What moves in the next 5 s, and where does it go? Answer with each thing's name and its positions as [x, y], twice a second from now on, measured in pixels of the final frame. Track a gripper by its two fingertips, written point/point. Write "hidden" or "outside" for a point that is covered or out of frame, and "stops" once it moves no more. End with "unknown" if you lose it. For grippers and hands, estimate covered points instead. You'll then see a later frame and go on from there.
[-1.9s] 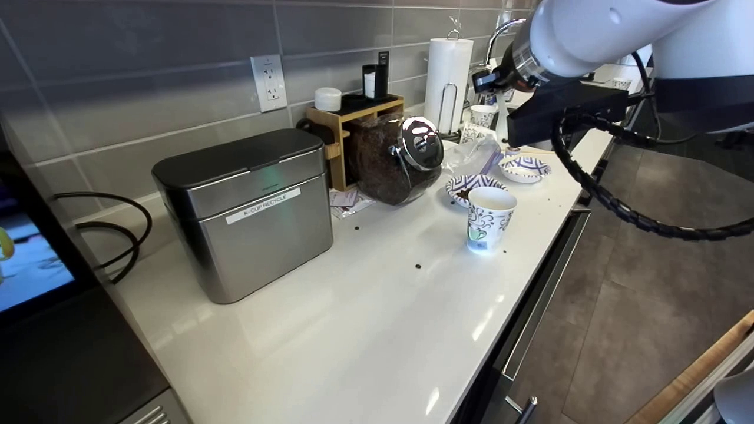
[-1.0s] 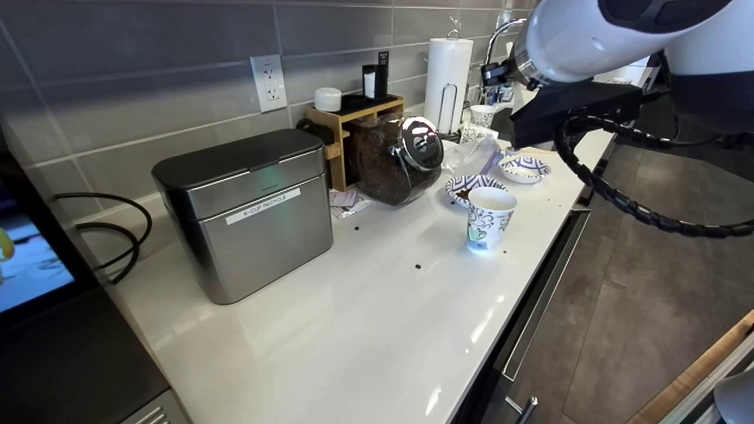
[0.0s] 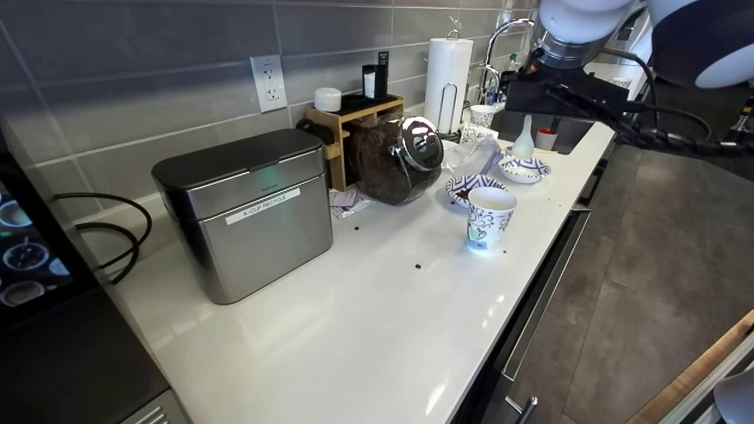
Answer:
white plastic spoon: [524, 139] [550, 146] [569, 153] [569, 160] [561, 175] [550, 191] [543, 199] [538, 214] stops
gripper: [531, 112]/[524, 111] [557, 134]/[550, 133] [579, 145]/[572, 143] [579, 151]/[572, 149] [562, 173]/[556, 170] [553, 192]/[547, 190] [548, 199]/[542, 197] [547, 205]/[538, 202] [563, 203]/[532, 194] [588, 172]/[545, 168] [579, 149]/[539, 150]

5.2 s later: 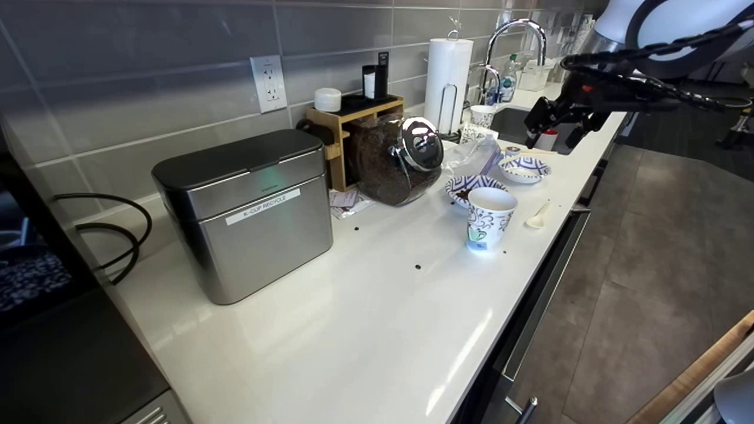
patterned paper cup: [489, 219] [489, 219] [489, 219] [489, 219] [488, 219] [480, 210] [486, 184] [502, 160] [512, 146] [522, 132] [542, 118]
gripper: [566, 145]/[529, 147] [541, 154]/[511, 159] [529, 166]/[504, 173] [517, 179]/[495, 188] [501, 193]/[489, 199] [484, 195]/[483, 195] [489, 168]/[488, 169] [524, 133]/[523, 133] [530, 115]/[529, 116] [531, 114]/[529, 115] [551, 103]/[549, 104]

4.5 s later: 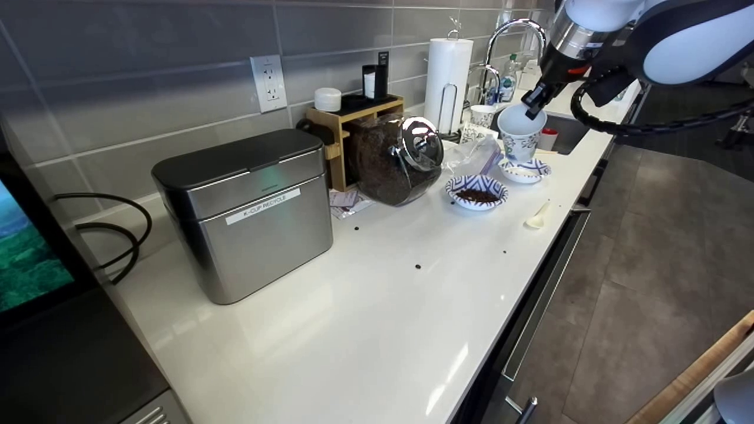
patterned paper cup: [521, 133] [540, 119] [558, 105] [562, 101] [569, 95] [573, 85] [577, 88] [573, 95] [572, 104] [568, 115] [564, 125]
gripper: [531, 114]/[529, 115] [548, 104]/[547, 105] [568, 86]/[567, 87] [570, 83]/[568, 85] [580, 77]/[579, 79] [586, 65]/[585, 67] [588, 75]/[587, 77] [586, 76]/[585, 78] [578, 70]/[577, 72] [574, 63]/[573, 64] [575, 54]/[573, 55]

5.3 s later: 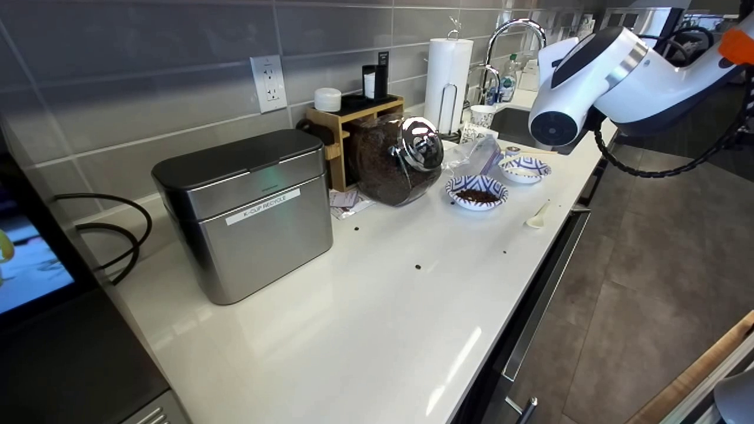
patterned paper cup: [563, 130] [563, 133] [563, 134] [568, 123] [572, 110] [566, 91] [551, 104] [543, 135] [543, 143] [537, 144] [518, 161]
gripper: [574, 51]/[573, 53] [572, 50]/[571, 51] [572, 46]/[571, 47] [572, 46]/[571, 47] [575, 66]/[574, 67] [579, 75]/[577, 76] [563, 85]/[562, 86] [547, 130]/[546, 131] [558, 116]/[557, 116] [549, 124]/[549, 125] [527, 143]/[527, 143]

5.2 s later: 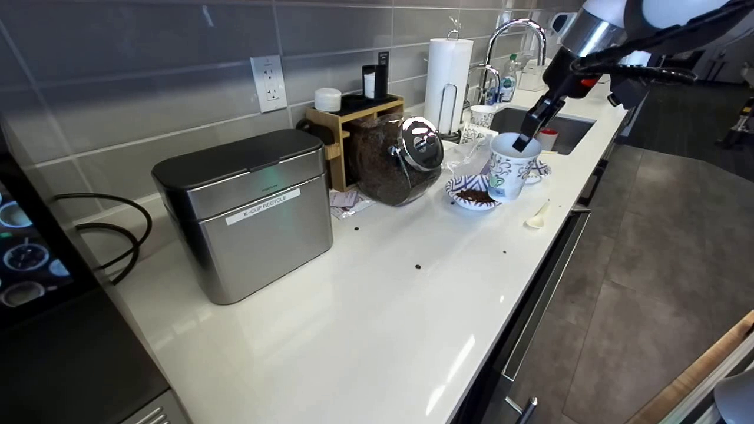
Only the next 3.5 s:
patterned paper cup: [510, 167] [500, 189] [500, 207] [503, 213] stops
gripper: [518, 148]/[517, 149] [506, 171]/[505, 172] [505, 190]/[504, 190] [509, 190]/[502, 196] [517, 169]/[503, 183] [536, 160]/[523, 173] [560, 141]/[548, 158] [569, 128]/[554, 143]

